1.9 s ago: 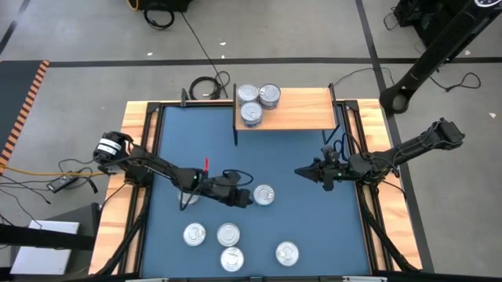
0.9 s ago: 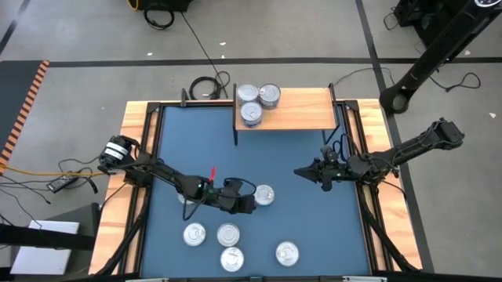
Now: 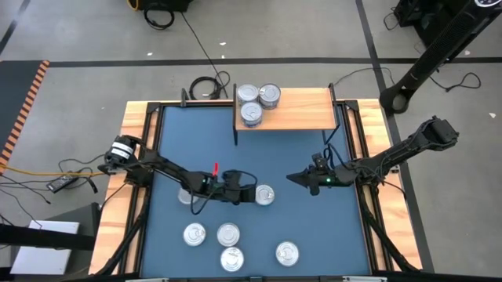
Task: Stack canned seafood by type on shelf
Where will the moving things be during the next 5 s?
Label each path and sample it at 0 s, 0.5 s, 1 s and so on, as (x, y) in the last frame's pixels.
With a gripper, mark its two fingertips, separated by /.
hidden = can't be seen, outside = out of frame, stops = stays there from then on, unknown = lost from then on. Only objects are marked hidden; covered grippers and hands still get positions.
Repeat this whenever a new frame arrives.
robot's right gripper: (287, 177)/(287, 177) (287, 177)/(287, 177) (287, 178)/(287, 178) (287, 187)/(287, 187) (286, 193)/(287, 190) (276, 194)/(280, 190) (263, 198)/(266, 195) (260, 193)/(264, 190) (263, 197)/(265, 193) (268, 197)/(268, 195) (285, 192)/(286, 187)

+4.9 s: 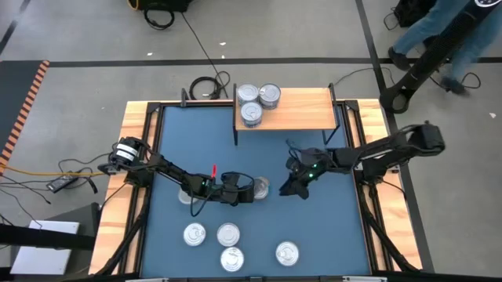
silver can with teal label: (259, 188) (259, 189) (259, 185) (261, 191) (264, 202) (267, 214) stops
robot's left gripper: (254, 196)/(254, 196) (255, 195)/(255, 195) (253, 188)/(253, 188) (251, 188)/(251, 188) (249, 189)/(249, 189) (251, 190)/(251, 190) (255, 204)/(255, 204) (254, 209)/(254, 209) (260, 213)/(260, 213) (257, 211)/(257, 211) (261, 213)/(261, 213)
robot's right gripper: (279, 196)/(279, 192) (282, 186)/(283, 180) (267, 182)/(270, 178) (270, 179)/(274, 177) (266, 177)/(272, 175) (273, 195)/(273, 187) (281, 196)/(281, 187) stops

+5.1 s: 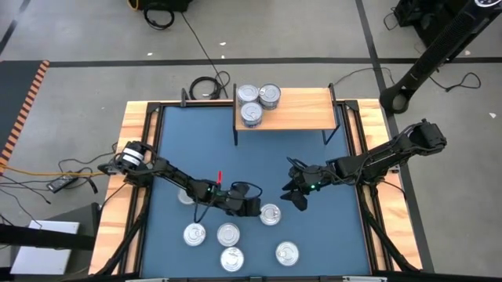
silver can with teal label: (270, 215) (272, 216) (268, 215) (271, 222) (278, 228) (280, 229) (278, 225) (269, 210) (267, 201) stops
robot's left gripper: (261, 213)/(261, 213) (260, 211)/(260, 211) (261, 210)/(261, 210) (263, 203)/(263, 203) (264, 204)/(264, 204) (261, 200)/(261, 200) (261, 202)/(261, 202) (261, 202)/(261, 202) (255, 200)/(255, 200) (261, 195)/(261, 195) (260, 200)/(260, 200)
robot's right gripper: (281, 198)/(283, 190) (281, 196)/(283, 187) (282, 196)/(285, 188) (285, 200)/(289, 193) (293, 211)/(291, 200) (289, 222)/(289, 221) (282, 228)/(282, 228) (271, 203)/(271, 203) (268, 185)/(268, 185) (273, 190)/(273, 190) (290, 185)/(290, 185)

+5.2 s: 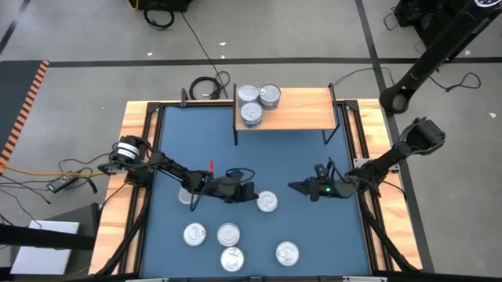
robot's right gripper: (288, 184)/(288, 184) (288, 184)/(288, 184) (288, 184)/(288, 184) (289, 196)/(289, 196) (288, 199)/(289, 196) (282, 198)/(285, 195) (276, 201)/(281, 200) (274, 200)/(279, 199) stops

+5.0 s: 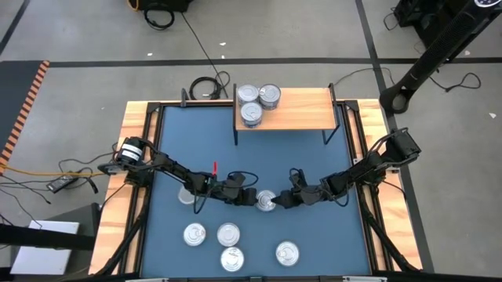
silver can with teal label: (265, 201) (265, 201) (265, 201) (265, 202) (264, 201) (271, 177) (276, 125) (276, 115) (281, 117) (278, 118) (272, 120)
robot's left gripper: (256, 200)/(256, 200) (256, 199)/(256, 199) (257, 199)/(257, 199) (260, 199)/(260, 199) (270, 194)/(270, 194) (243, 169)/(243, 169) (240, 167)/(240, 166) stops
robot's right gripper: (271, 201)/(277, 200) (270, 202)/(277, 201) (267, 200)/(273, 198) (268, 202)/(271, 201) (266, 200)/(270, 199) (274, 177)/(275, 179) (280, 127)/(279, 130) (280, 117)/(281, 121) (284, 117)/(284, 122) (283, 118)/(284, 123) (277, 119)/(278, 123)

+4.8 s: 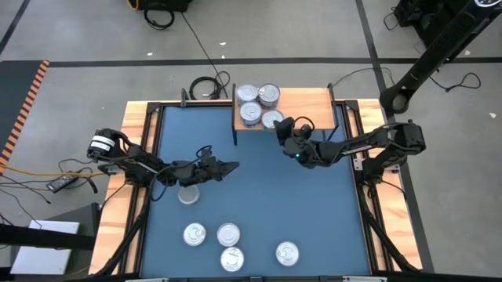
silver pull-tab can: (195, 234) (195, 234) (195, 234) (195, 234) (195, 234) (195, 234) (195, 234) (195, 234) (195, 234) (211, 226) (237, 211)
robot's left gripper: (239, 163)/(239, 163) (239, 163)/(239, 163) (239, 163)/(239, 163) (239, 163)/(239, 163) (239, 163)/(239, 163) (241, 168)/(240, 168) (230, 214)/(229, 214) (211, 248)/(211, 248) (190, 242)/(190, 242) (198, 236)/(198, 236) (227, 207)/(227, 207)
robot's right gripper: (275, 121)/(276, 126) (273, 120)/(275, 124) (269, 113)/(272, 124) (272, 115)/(278, 122) (270, 124)/(278, 129) (269, 135)/(278, 135) (284, 214)/(287, 205) (276, 229)/(279, 221) (274, 225)/(275, 223) (283, 215)/(283, 215) (288, 205)/(288, 205)

